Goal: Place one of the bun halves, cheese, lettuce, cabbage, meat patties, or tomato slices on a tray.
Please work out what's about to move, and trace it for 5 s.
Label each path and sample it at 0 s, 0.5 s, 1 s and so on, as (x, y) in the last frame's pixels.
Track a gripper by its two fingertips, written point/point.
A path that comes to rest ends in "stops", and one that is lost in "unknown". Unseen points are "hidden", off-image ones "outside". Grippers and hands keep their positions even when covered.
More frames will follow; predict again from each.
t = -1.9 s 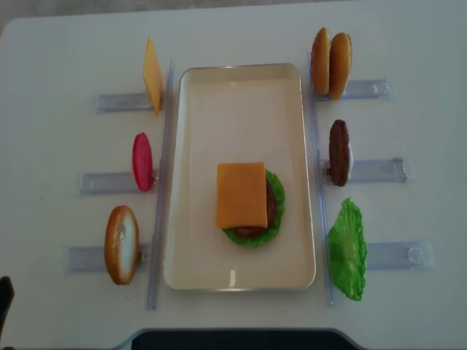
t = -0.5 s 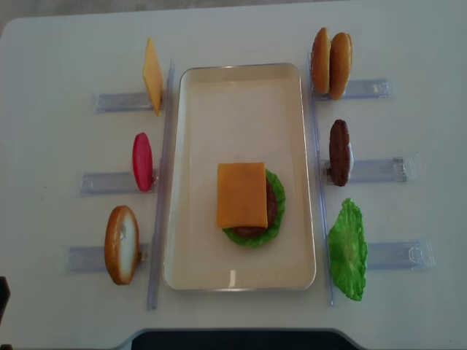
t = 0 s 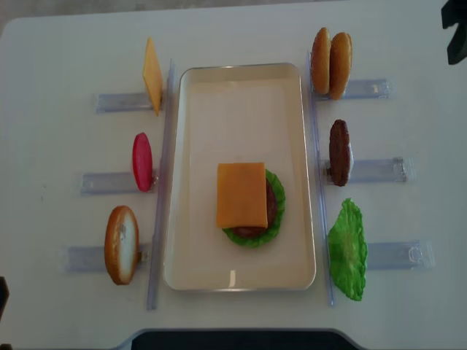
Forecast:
robot's right gripper: outside outside outside outside (349, 6)/outside (305, 13)/(342, 8) (299, 39)/(333, 35) (294, 51)/(326, 46) (297, 52)/(328, 45) (299, 53)/(331, 44) (299, 65)/(331, 55)

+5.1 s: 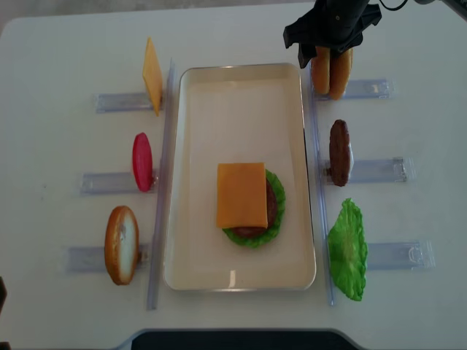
sesame top bun half: (320, 61) (320, 61) (322, 61) (334, 35) (344, 23) (339, 27) (342, 87) (348, 191) (344, 221) (313, 216) (262, 215)
robot's right gripper: (299, 70)/(330, 60) (302, 68)/(329, 60) (313, 65)/(328, 61) (320, 38)/(336, 33) (332, 23)/(350, 18) (321, 15)/(339, 12) (320, 78)/(341, 74) (343, 231)/(365, 224) (330, 227)/(351, 220) (281, 232)/(301, 225) (181, 265)/(198, 258)

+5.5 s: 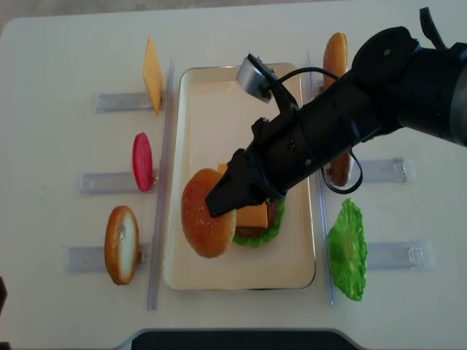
sesame top bun half: (209, 213) (220, 208) (232, 202) (244, 197) (245, 197) (246, 197) (248, 198) (253, 202) stops
robot's right gripper: (159, 221)/(171, 218) (202, 187)/(210, 188) (219, 192)/(227, 193) (222, 192)/(230, 193) (221, 192)/(231, 193) (224, 186)/(236, 186) (238, 176)/(252, 173) (253, 167)/(268, 162) (296, 131)/(315, 120) outside outside

